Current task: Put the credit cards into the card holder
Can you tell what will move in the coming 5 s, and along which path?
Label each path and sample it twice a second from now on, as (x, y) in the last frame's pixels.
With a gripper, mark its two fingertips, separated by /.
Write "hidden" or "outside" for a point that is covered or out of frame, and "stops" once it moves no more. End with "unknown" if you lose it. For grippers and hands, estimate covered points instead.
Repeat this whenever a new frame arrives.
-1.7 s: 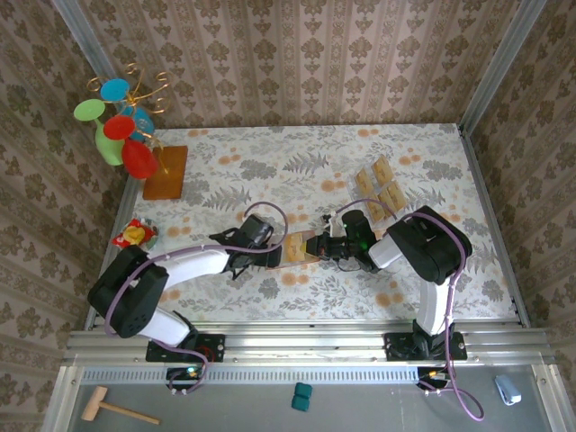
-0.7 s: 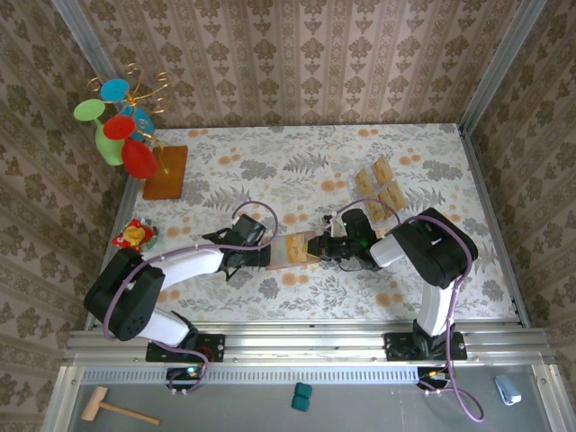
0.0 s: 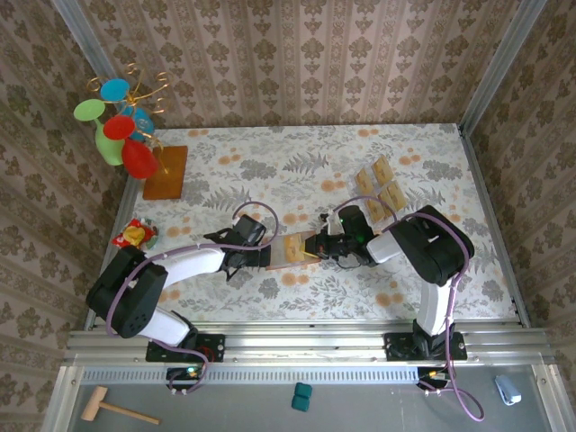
gold credit card: (300, 247) (298, 248) (296, 248) (294, 248) (294, 248) (294, 248) (294, 249) (290, 249) (286, 248) (282, 251) (279, 252)
robot's right gripper: (301, 249)/(301, 249) (296, 247)/(301, 249) (295, 239)/(309, 242) (308, 235)/(309, 235) (312, 240)/(313, 240) (311, 242)/(311, 242) (306, 244)/(307, 243) (302, 246)/(303, 245) (296, 246)/(297, 246) (292, 247)/(293, 247) (290, 247)/(291, 247)

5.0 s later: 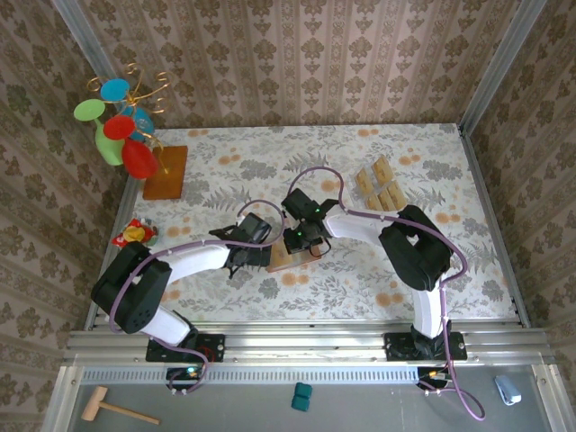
robot's left gripper: (230, 249)/(261, 253) (223, 244)/(254, 246) (228, 249)/(259, 253) (228, 255)/(259, 259) (230, 254)/(260, 258) (230, 254)/(261, 257) (223, 246)/(254, 246) (238, 237)/(266, 236) (243, 242)/(271, 240) (243, 244)/(270, 243) (246, 247)/(274, 246)
robot's right gripper: (290, 247)/(291, 247) (294, 239)/(295, 239) (294, 250)/(294, 249) (294, 252)/(295, 252) (291, 255)/(292, 255) (288, 255)/(289, 255) (286, 244)/(290, 244) (308, 251)/(313, 250) (300, 256)/(301, 256) (294, 257)/(295, 257) (305, 250)/(307, 250)

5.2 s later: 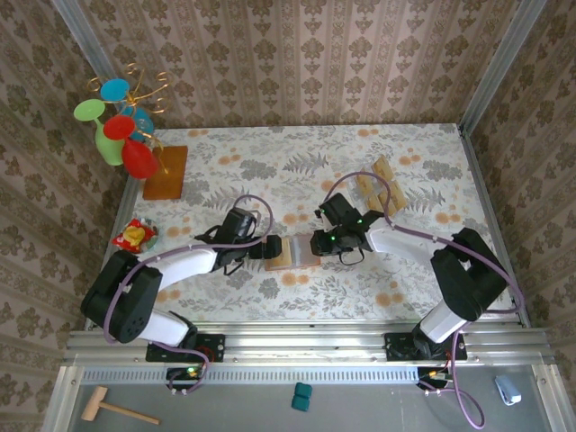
pink card holder: (292, 252) (292, 252) (292, 252) (293, 252) (295, 253) (296, 253) (296, 253) (299, 252) (301, 251) (306, 250) (312, 249)
gold credit card: (279, 253) (279, 253) (279, 253) (280, 253) (281, 253) (282, 253) (283, 253) (285, 253) (288, 253) (297, 250) (306, 246)
robot's left gripper: (249, 245)/(277, 245) (254, 243)/(281, 243) (262, 241)/(289, 242) (265, 240)/(292, 241) (271, 233)/(297, 234) (250, 239)/(279, 237) (256, 241)/(282, 239) (263, 239)/(288, 237) (274, 238)/(298, 237) (286, 237)/(308, 235) (299, 234)/(319, 232)
robot's right gripper: (314, 248)/(320, 248) (320, 247)/(336, 245) (319, 257)/(334, 254) (320, 257)/(335, 254) stops

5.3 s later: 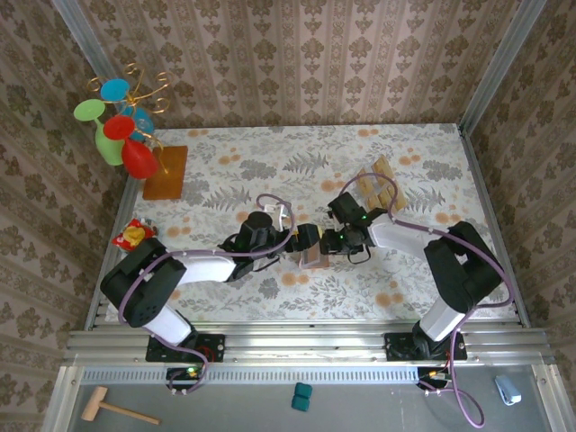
robot's left gripper: (301, 233)/(320, 231) (310, 234)/(329, 233) (317, 242)/(339, 242) (314, 242)/(340, 248) (308, 224)/(335, 229) (303, 227)/(329, 230) (321, 232)/(345, 233) (325, 236)/(349, 236) (310, 199)/(335, 198) (258, 212)/(287, 213) (256, 218)/(284, 222)
robot's right gripper: (325, 248)/(337, 248) (343, 229)/(356, 231) (355, 237)/(367, 240) (354, 238)/(367, 241) (346, 241)/(355, 243) (337, 246)/(341, 247) (343, 250)/(346, 250) (345, 253)/(348, 254) (343, 254)/(346, 254) (315, 249)/(317, 249) (320, 254)/(321, 254)

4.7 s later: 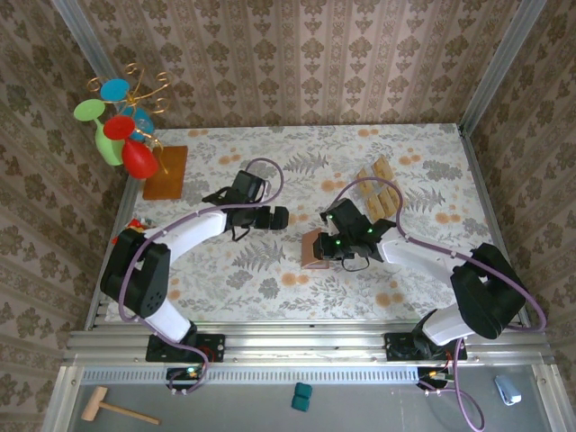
robot's left gripper: (254, 217)/(282, 219) (266, 219)/(294, 227) (281, 220)/(307, 233) (282, 224)/(308, 237) stops
robot's right gripper: (315, 252)/(317, 252) (321, 256)/(322, 256) (322, 256)/(322, 256) (321, 256)/(322, 256) (326, 251)/(327, 251) (336, 239)/(346, 240) (334, 245)/(341, 246) (337, 246)/(339, 246) (336, 243)/(339, 243) stops

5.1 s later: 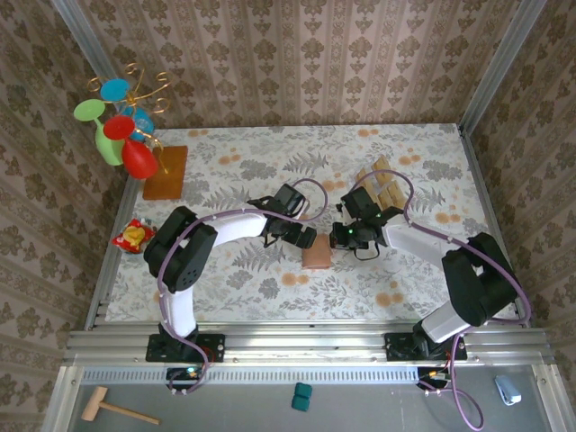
robot's left gripper: (282, 227)/(308, 238) (282, 227)/(308, 238) (282, 227)/(308, 238) (282, 227)/(308, 238) (282, 227)/(308, 238) (282, 227)/(308, 238) (277, 224)/(303, 232) (241, 188)/(271, 191) (180, 203)/(215, 202) (168, 215)/(200, 213) (167, 209)/(199, 207)
robot's right gripper: (332, 243)/(333, 243) (321, 245)/(321, 245) (319, 245)/(320, 245) (318, 246)/(319, 246) (318, 247)/(318, 247) (317, 246)/(318, 246) (307, 236)/(325, 239) (352, 206)/(379, 214) (419, 201)/(450, 218) (422, 209)/(453, 223) (405, 195)/(436, 204)

